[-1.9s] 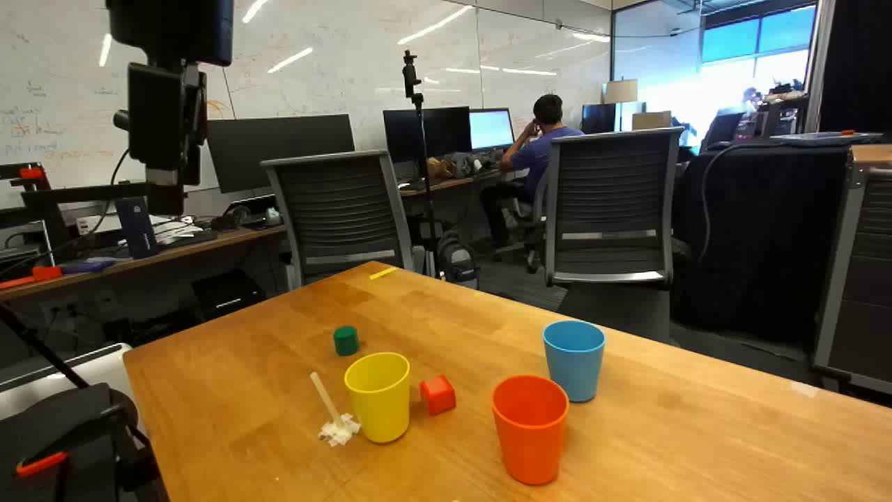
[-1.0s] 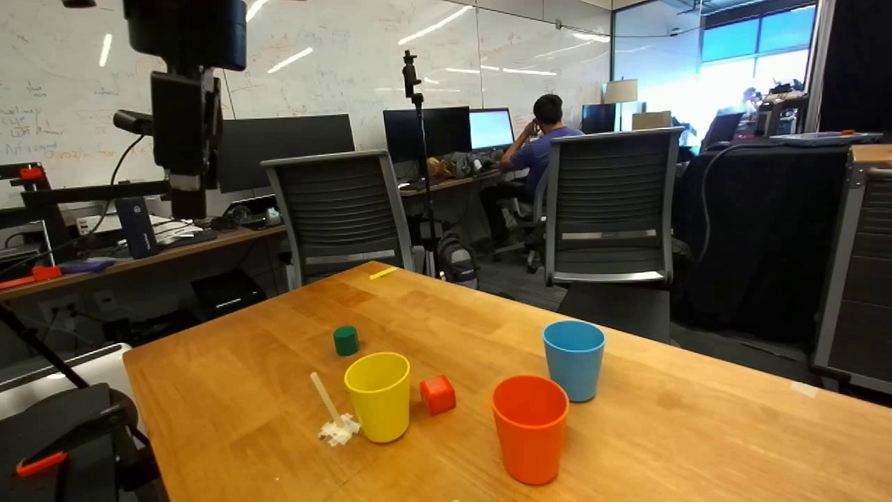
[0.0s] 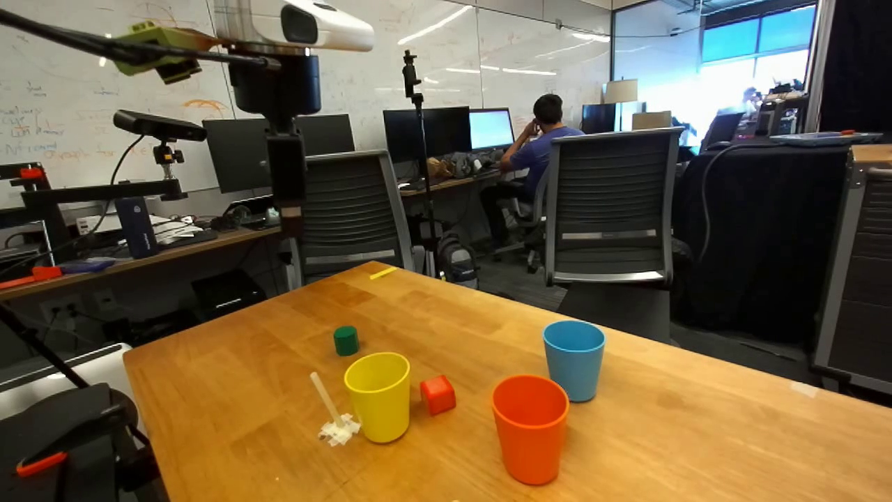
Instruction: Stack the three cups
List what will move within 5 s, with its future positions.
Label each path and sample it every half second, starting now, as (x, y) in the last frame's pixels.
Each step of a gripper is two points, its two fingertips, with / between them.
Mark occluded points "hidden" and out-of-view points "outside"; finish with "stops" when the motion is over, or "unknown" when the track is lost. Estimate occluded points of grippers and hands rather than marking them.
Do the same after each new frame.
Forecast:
yellow cup: (379, 397) (379, 397) (379, 397) (379, 397) (379, 397) (379, 397) (386, 393) (388, 387) (395, 366) (426, 324) (476, 292)
gripper: (294, 236)/(290, 205) (340, 264)/(330, 233) (369, 309)/(358, 274) (379, 339)/(366, 302) (384, 365)/(371, 326) (385, 376)/(375, 342) (384, 371)/(381, 361) (386, 363)/(386, 361) (385, 346)/(384, 343) (419, 297)/(418, 294) (478, 264)/(478, 262)

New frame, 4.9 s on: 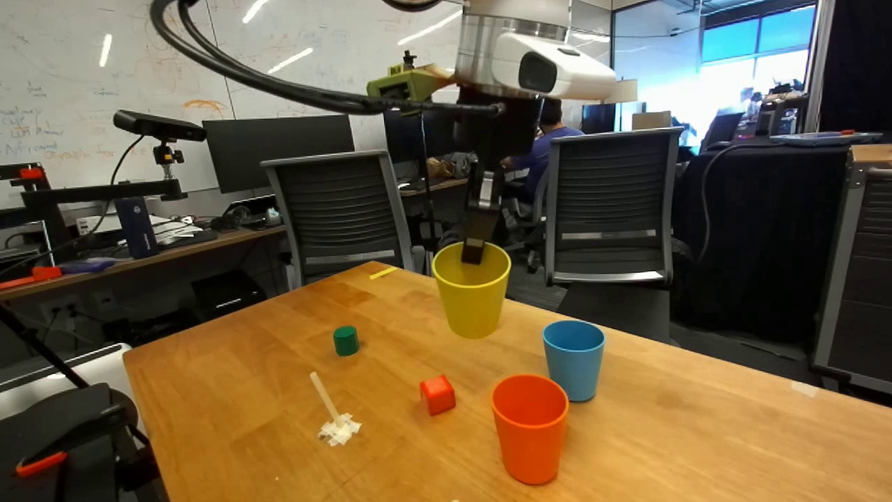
yellow cup: (471, 289) (510, 315) (518, 347) (523, 380) (528, 409) (528, 410) (528, 410) (528, 410) (528, 410) (524, 413) (519, 405)
gripper: (471, 265)/(471, 262) (514, 288)/(514, 286) (539, 322)/(540, 319) (540, 347)/(541, 344) (532, 365)/(537, 348) (528, 370)/(539, 330) (522, 382)/(530, 337) (517, 393)/(522, 347) (510, 413)/(515, 374) (514, 411)/(515, 400) (513, 406)/(513, 402)

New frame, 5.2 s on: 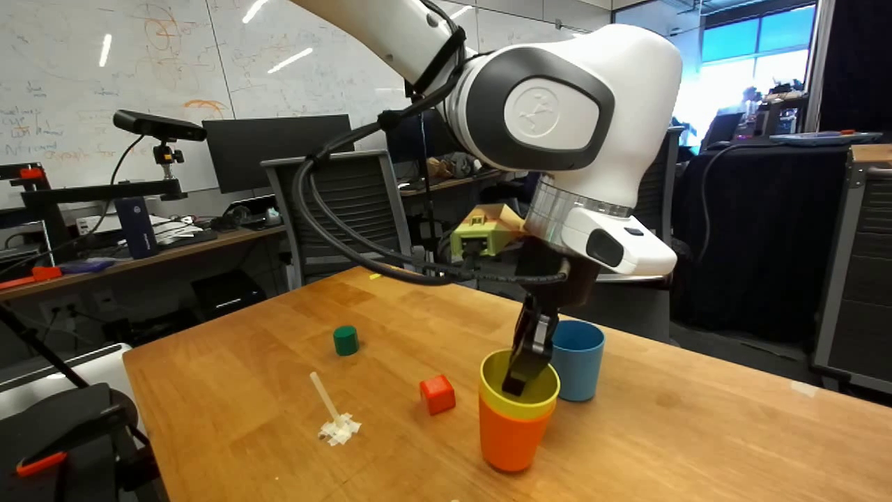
yellow cup: (517, 400) (522, 316) (539, 238) (551, 239) (568, 265) (576, 284) (577, 304) (578, 323) (577, 334) stops
orange cup: (516, 418) (521, 332) (538, 252) (550, 253) (566, 279) (575, 298) (576, 317) (576, 337) (576, 348) stops
gripper: (512, 395)/(512, 391) (518, 313)/(518, 310) (537, 237)/(537, 234) (550, 233)/(551, 230) (571, 267)/(572, 264) (580, 282)/(582, 279) (580, 306)/(581, 303) (578, 325)/(579, 322) (579, 322)/(584, 310) (569, 304)/(576, 278) (534, 246)/(526, 220)

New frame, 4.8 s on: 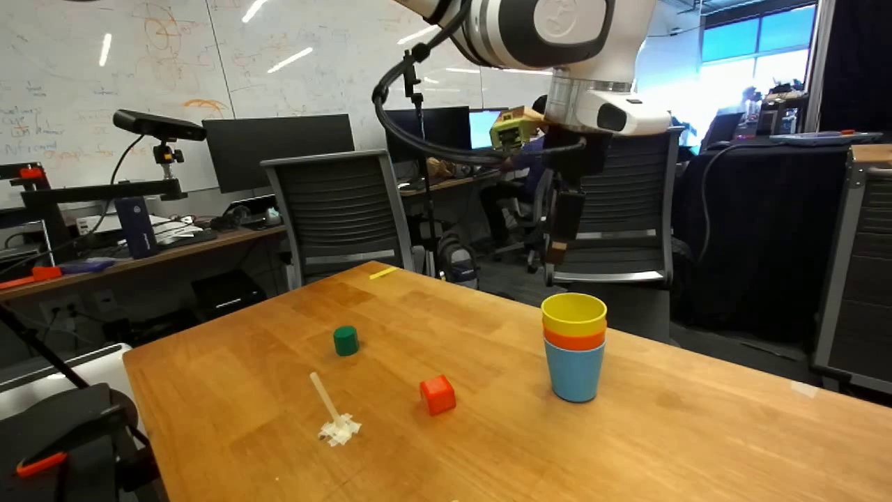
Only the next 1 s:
gripper: (556, 267)/(554, 239) (489, 246)/(474, 220) (392, 301)/(368, 273)

